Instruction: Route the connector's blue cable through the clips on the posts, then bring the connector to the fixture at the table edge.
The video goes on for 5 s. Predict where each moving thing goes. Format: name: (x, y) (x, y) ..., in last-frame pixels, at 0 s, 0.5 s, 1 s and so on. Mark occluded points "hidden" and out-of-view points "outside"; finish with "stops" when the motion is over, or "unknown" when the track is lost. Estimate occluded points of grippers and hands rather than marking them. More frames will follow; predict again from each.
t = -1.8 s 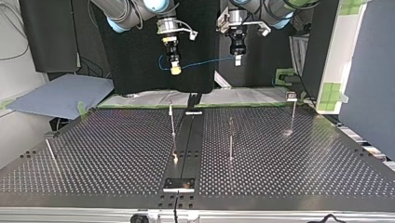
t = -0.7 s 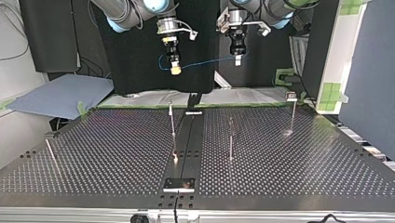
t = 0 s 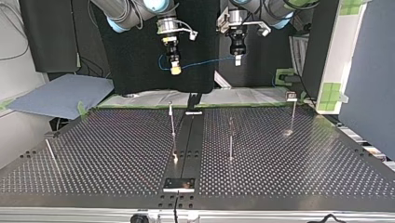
robot's left gripper: (238, 64) (238, 64) (238, 64) (238, 64) (238, 64) (238, 64) (238, 64) (238, 65) (236, 63) (231, 57) (230, 62)

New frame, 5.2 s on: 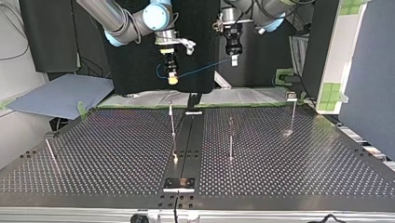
thin blue cable with connector: (197, 70) (200, 80) (202, 90) (203, 100) (204, 108) (201, 112) (199, 116) (198, 117) (198, 122) (194, 126) (195, 124)
robot's left gripper: (234, 64) (247, 73) (249, 87) (255, 104) (258, 118) (253, 124) (252, 127) (252, 136) (256, 139) (255, 142) (255, 143)
robot's right gripper: (174, 79) (173, 92) (166, 102) (165, 108) (168, 114) (165, 118) (161, 121) (158, 124) (155, 128) (148, 131) (149, 131)

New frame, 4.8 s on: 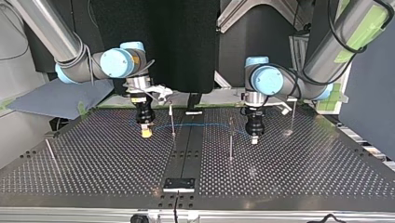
robot's left gripper: (255, 143) (255, 144) (256, 134) (251, 130) (244, 121) (248, 118) (245, 117) (243, 116) (237, 114) stops

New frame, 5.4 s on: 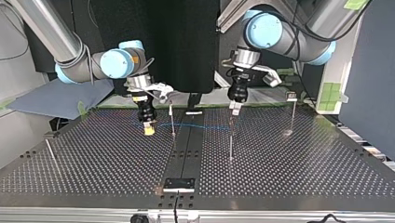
thin blue cable with connector: (193, 126) (193, 126) (193, 125) (193, 125) (193, 125) (193, 125) (193, 126) (193, 127) (193, 126) (192, 121) (192, 113)
robot's left gripper: (234, 111) (220, 113) (212, 115) (213, 120) (213, 125) (207, 130) (210, 136) (209, 138) (210, 138) (208, 132) (202, 123)
robot's right gripper: (151, 129) (151, 129) (151, 128) (151, 128) (151, 128) (152, 128) (152, 128) (152, 127) (152, 127) (151, 125) (151, 118)

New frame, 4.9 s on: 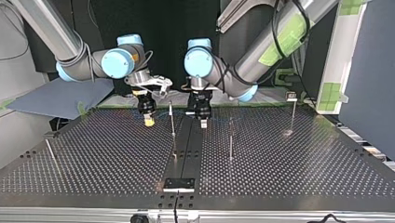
thin blue cable with connector: (192, 115) (191, 106) (192, 100) (194, 95) (193, 95) (191, 95) (190, 97) (189, 101) (188, 107) (188, 109) (187, 110)
robot's left gripper: (204, 126) (199, 113) (195, 105) (191, 99) (189, 94) (187, 97) (186, 101) (184, 103) (185, 108) (185, 108) (185, 114)
robot's right gripper: (151, 119) (151, 114) (152, 103) (152, 95) (147, 94) (144, 96) (141, 97) (140, 101) (137, 103) stops

